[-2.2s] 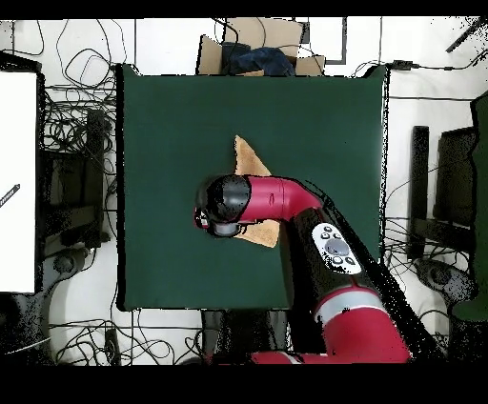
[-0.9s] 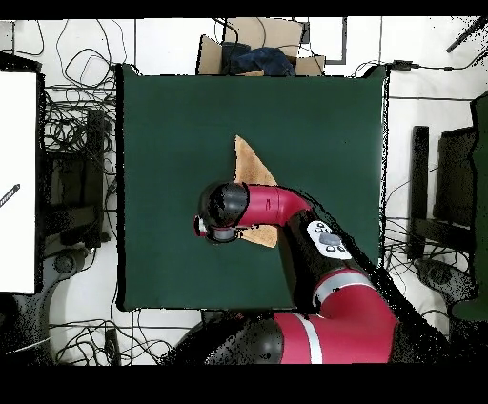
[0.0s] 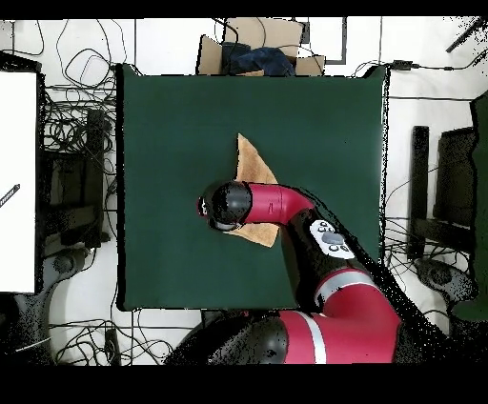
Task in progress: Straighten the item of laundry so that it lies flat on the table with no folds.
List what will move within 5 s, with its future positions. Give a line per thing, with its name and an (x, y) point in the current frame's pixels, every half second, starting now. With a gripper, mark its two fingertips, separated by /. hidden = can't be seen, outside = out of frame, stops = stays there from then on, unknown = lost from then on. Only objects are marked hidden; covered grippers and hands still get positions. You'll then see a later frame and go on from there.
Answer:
gripper: (209, 206)/(223, 205) (213, 209)/(227, 207) (230, 212)/(230, 212) (230, 213)/(231, 213) (223, 212)/(237, 211) (221, 213)/(235, 211) (221, 214)/(234, 211) (220, 214)/(234, 212) (220, 214)/(234, 212) (231, 213)/(231, 213) (231, 213)/(231, 213)

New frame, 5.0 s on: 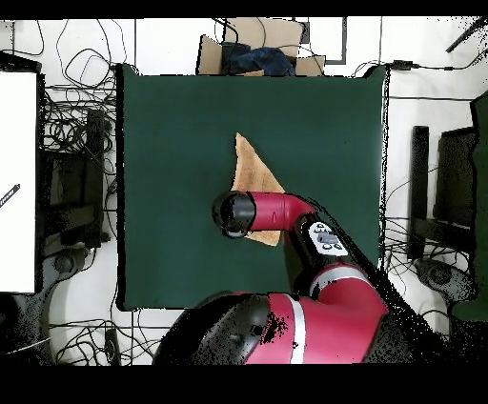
orange towel: (254, 198) (254, 198) (254, 198) (254, 198) (254, 198) (254, 198) (254, 198) (254, 201) (254, 206) (251, 209) (242, 209)
gripper: (231, 213)/(231, 213) (219, 214)/(233, 212) (220, 215)/(233, 212) (220, 215)/(233, 212) (225, 214)/(234, 212) (233, 212)/(233, 212) (232, 213)/(233, 213) (232, 215)/(232, 215) (231, 226)/(231, 226) (230, 232)/(231, 232) (230, 235)/(230, 235)

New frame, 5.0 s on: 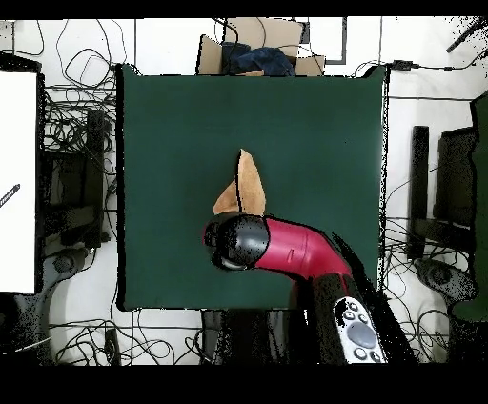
orange towel: (242, 209) (246, 205) (253, 204) (259, 204) (263, 203) (270, 200) (281, 193) (281, 193) (281, 193) (285, 192) (294, 189)
gripper: (230, 235)/(230, 235) (232, 221)/(232, 221) (251, 227)/(252, 227) (273, 236)/(273, 236) (281, 237)/(281, 237) (295, 228)/(295, 228) (307, 211)/(307, 211) (298, 212)/(312, 212) (294, 211)/(309, 211) (300, 208)/(315, 208) (303, 189)/(321, 187)

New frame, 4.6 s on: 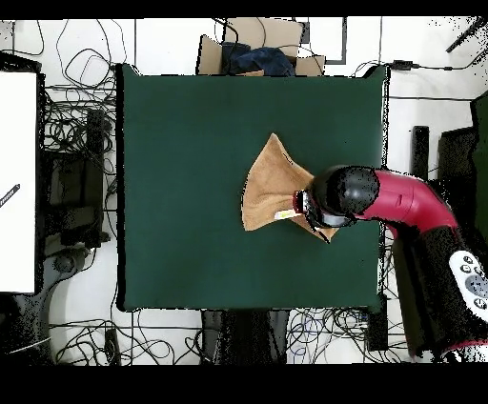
gripper: (300, 208)/(315, 207) (303, 189)/(321, 187) (289, 186)/(308, 183) (262, 193)/(278, 189) (248, 212)/(263, 209) (251, 212)/(266, 209) (251, 195)/(266, 192) (249, 190)/(264, 187) (249, 192)/(264, 189) (248, 197)/(262, 194) (245, 199)/(259, 196)

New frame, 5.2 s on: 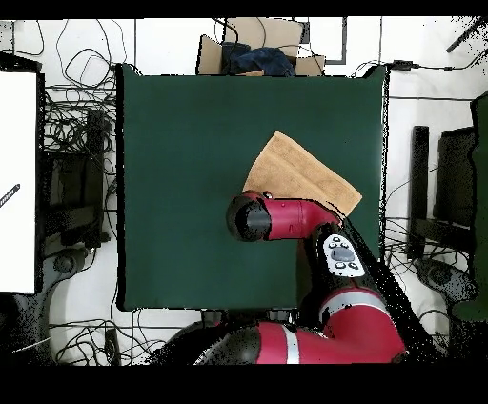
orange towel: (295, 189) (295, 189) (295, 189) (295, 189) (295, 189) (295, 189) (296, 190) (296, 190) (293, 195) (284, 208) (278, 213)
gripper: (247, 199)/(261, 196) (259, 202)/(259, 202) (256, 202)/(262, 201) (251, 210)/(265, 207) (247, 219)/(261, 216) (246, 222)/(259, 220) (248, 222)/(254, 221) (251, 221)/(251, 221) (243, 227)/(244, 227) (226, 242)/(226, 242) (215, 248)/(224, 249)

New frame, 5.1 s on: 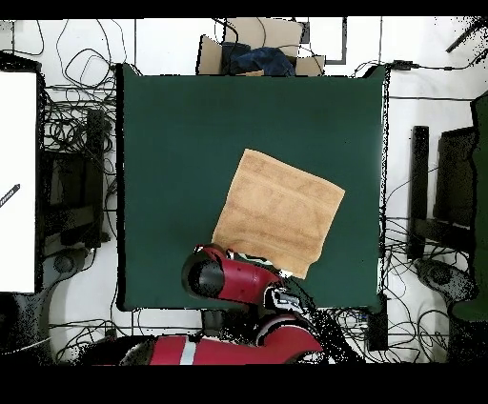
gripper: (210, 248)/(224, 250) (204, 254)/(218, 256) (202, 254)/(217, 256) (202, 259)/(217, 261) (229, 229)/(245, 231) (254, 213)/(269, 215) (255, 214)/(269, 216) (245, 218)/(259, 218) (242, 219)/(256, 220) (243, 219)/(256, 219) (251, 218)/(251, 218)

